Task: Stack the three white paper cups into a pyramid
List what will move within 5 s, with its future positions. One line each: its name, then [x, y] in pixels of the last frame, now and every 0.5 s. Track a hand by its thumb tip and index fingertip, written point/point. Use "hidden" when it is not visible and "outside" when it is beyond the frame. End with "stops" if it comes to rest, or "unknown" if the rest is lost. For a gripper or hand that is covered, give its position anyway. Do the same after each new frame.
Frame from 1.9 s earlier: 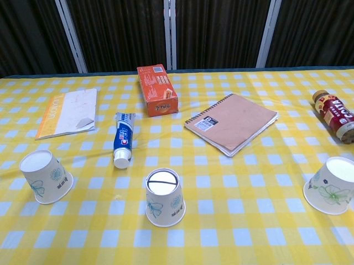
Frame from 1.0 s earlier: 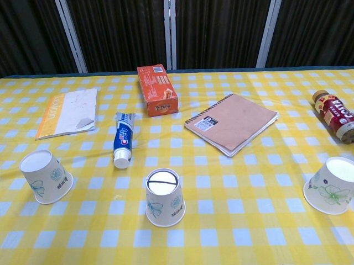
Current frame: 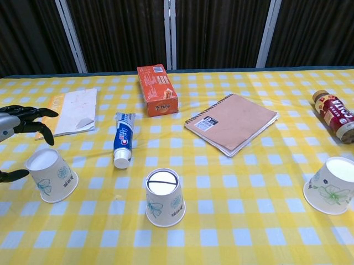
white paper cup with blue flowers: [53, 176] [60, 177] [84, 180] [123, 186] [141, 195] [140, 200] [134, 205] [133, 208] stops
white paper cup with black-marked base: [165, 198] [165, 198] [165, 198] [171, 200] [180, 204] [182, 211] [184, 212] stops
left robot hand: [28, 172]/[53, 144] [37, 174]/[59, 148] [62, 177]/[83, 152] [103, 183]/[123, 158] [123, 191]/[143, 167] [122, 199]/[143, 174] [110, 202]/[133, 172] [93, 200]/[129, 147] [51, 179]/[90, 110] outside outside

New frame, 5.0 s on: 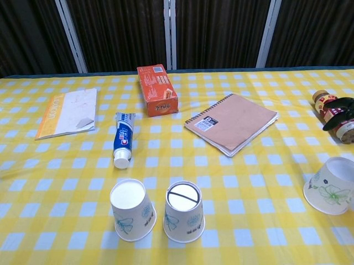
white paper cup with green flowers: [332, 186] [332, 186] [330, 185] [313, 170] [263, 137] [204, 141] [163, 151] [157, 166] [156, 175] [152, 179] [153, 178]
right robot hand: [353, 171]/[324, 129] [353, 180]/[326, 146] [352, 185]/[327, 157] [334, 169]/[311, 142] [286, 135]/[263, 106] [226, 137]/[201, 105] [185, 148]/[159, 113] [176, 164]/[153, 129] [174, 173]/[151, 139] [172, 180]/[146, 143] [181, 176]/[146, 123]

